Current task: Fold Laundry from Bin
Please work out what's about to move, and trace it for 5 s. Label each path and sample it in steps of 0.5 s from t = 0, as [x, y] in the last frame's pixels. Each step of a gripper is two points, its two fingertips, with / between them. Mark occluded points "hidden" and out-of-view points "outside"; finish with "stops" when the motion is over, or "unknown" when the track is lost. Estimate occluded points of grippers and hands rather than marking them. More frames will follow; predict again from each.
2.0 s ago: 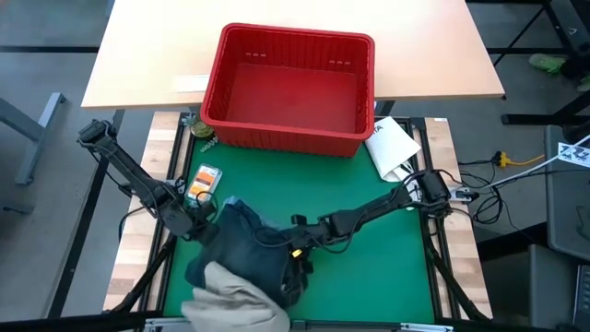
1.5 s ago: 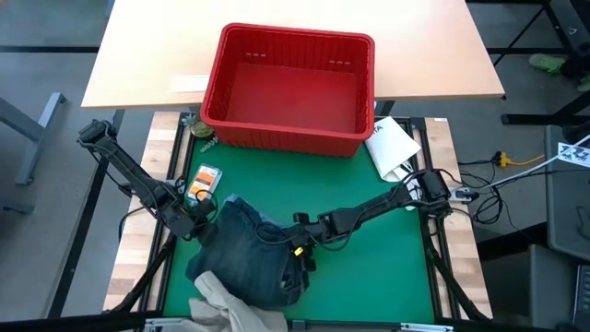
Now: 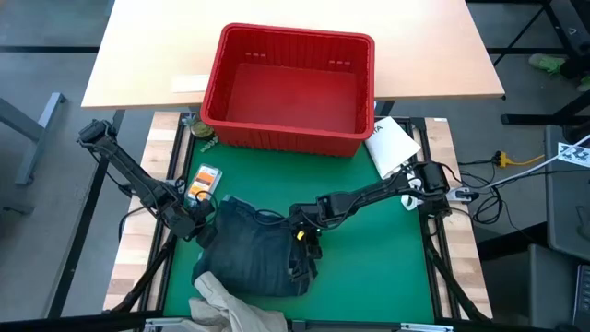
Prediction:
left gripper: [222, 240]/[216, 246] [218, 235]/[211, 242] [213, 230]/[205, 237] [209, 225]/[201, 232] [209, 223]/[200, 229] [212, 221]/[201, 229] [212, 223]/[200, 231] [210, 233]/[199, 242] [208, 256]/[198, 266] [210, 288]/[196, 298] [218, 316]/[204, 325]
right gripper: [291, 273]/[299, 277] [299, 251]/[306, 258] [308, 226]/[315, 235] [313, 217]/[321, 231] [303, 245]/[312, 263] [297, 266]/[309, 283] [297, 274]/[311, 288] [297, 273]/[309, 285] [296, 272]/[302, 278] stops

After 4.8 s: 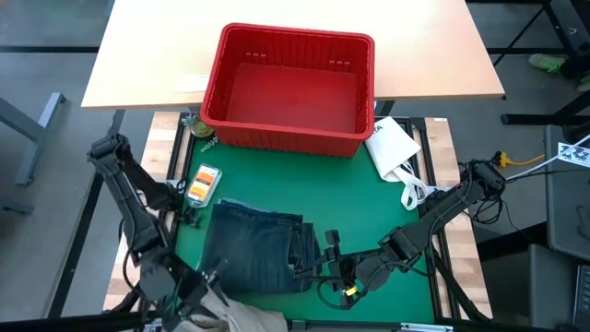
beige shorts: [232, 312] [232, 312] [232, 312] [244, 307] [256, 294] [259, 284] [260, 279] [259, 277] stops
left gripper: [218, 316]/[202, 327] [218, 314]/[206, 322] [218, 312]/[211, 317] [226, 289]/[222, 293] [236, 250]/[234, 254] [243, 226]/[240, 229] [249, 213]/[247, 217] [255, 214]/[253, 218] [259, 218]/[256, 222] [257, 218]/[254, 223] [256, 217]/[251, 228]
right gripper: [296, 272]/[301, 278] [296, 272]/[301, 278] [296, 272]/[301, 278] [296, 272]/[301, 278] [296, 272]/[301, 278] [297, 266]/[301, 276] [299, 252]/[301, 268] [291, 243]/[290, 259] [280, 247]/[278, 260] [280, 243]/[279, 254] [281, 243]/[280, 255]

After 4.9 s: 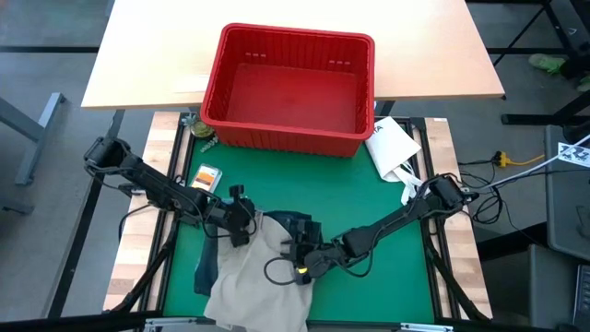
beige shorts: [258, 274] [258, 273] [258, 272] [258, 272] [258, 272] [258, 272] [259, 272] [259, 271] [265, 264] [271, 256] [276, 250]
left gripper: [257, 217]/[254, 226] [250, 218]/[243, 235] [243, 220]/[233, 244] [221, 240]/[211, 267] [208, 279]/[199, 301] [218, 295]/[212, 322] [230, 304]/[226, 320] [243, 314]/[241, 317] [274, 267]/[272, 270] [305, 220]/[303, 224] [329, 183]/[327, 187]
right gripper: [281, 243]/[280, 255] [282, 243]/[281, 256] [282, 244]/[282, 257] [283, 243]/[285, 255] [282, 245]/[284, 257] [282, 249]/[285, 261] [283, 255]/[288, 268] [285, 262]/[291, 275] [297, 253]/[301, 266] [309, 243]/[311, 257] [320, 235]/[320, 249]

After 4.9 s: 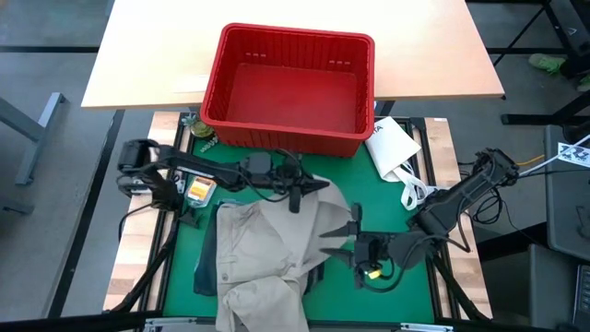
left gripper: [329, 183]/[327, 186] [330, 186]/[328, 190] [331, 190]/[329, 194] [332, 194]/[330, 197] [332, 193]/[330, 198] [332, 192]/[330, 199] [332, 191]/[330, 200] [326, 189]/[322, 198] [311, 193]/[305, 201] [282, 207]/[275, 214] [253, 220]/[246, 227]
right gripper: [319, 236]/[319, 250] [322, 228]/[323, 244] [325, 221]/[328, 238] [328, 213]/[332, 232] [329, 216]/[332, 233] [329, 219]/[333, 234] [330, 221]/[334, 234] [338, 223]/[342, 235] [340, 229]/[343, 240] [331, 242]/[335, 251] [323, 255]/[327, 261]

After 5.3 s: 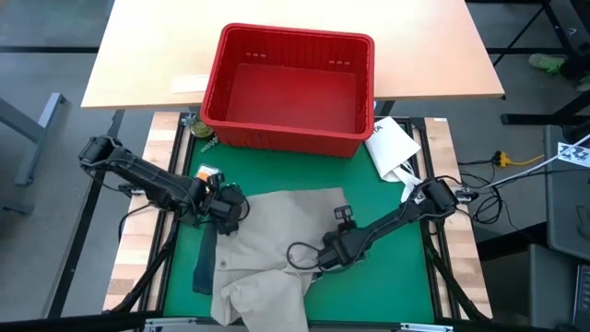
left gripper: [236, 228]/[228, 234] [234, 228]/[226, 235] [232, 228]/[224, 235] [231, 231]/[222, 239] [229, 237]/[220, 245] [225, 245]/[216, 252] [223, 249]/[215, 255] [223, 249]/[215, 255] [223, 249]/[215, 255] [225, 255]/[215, 263] [228, 265]/[218, 273]
right gripper: [318, 263]/[323, 267] [325, 259]/[330, 265] [333, 255]/[338, 262] [345, 283]/[351, 294] [324, 323]/[334, 330] [312, 326]/[320, 330] [306, 326]/[311, 330] [305, 325]/[309, 330] [306, 324]/[309, 328] [311, 320]/[314, 324] [329, 301]/[332, 305]

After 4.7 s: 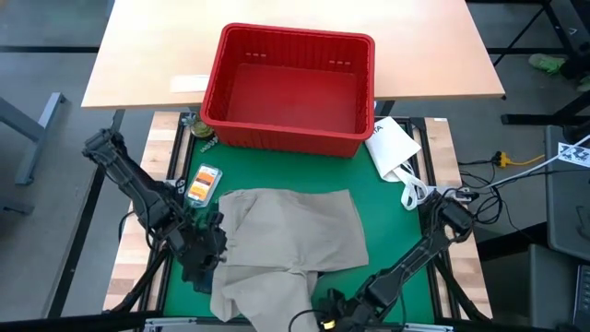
beige shorts: [283, 255] [292, 260] [297, 263] stops
left gripper: [226, 259]/[215, 268] [229, 270]/[221, 276] [230, 276]/[224, 281] [230, 276]/[224, 281] [230, 276]/[224, 281] [230, 276]/[224, 281] [230, 276]/[224, 282] [231, 295]/[224, 300] [233, 318]/[224, 322] [233, 327]/[225, 330] [233, 327]/[226, 330]
right gripper: [314, 318]/[317, 322] [339, 289]/[342, 294] [354, 272]/[358, 279] [356, 278]/[361, 290] [369, 305]/[374, 321] [368, 324]/[374, 330] [365, 327]/[370, 330] stops

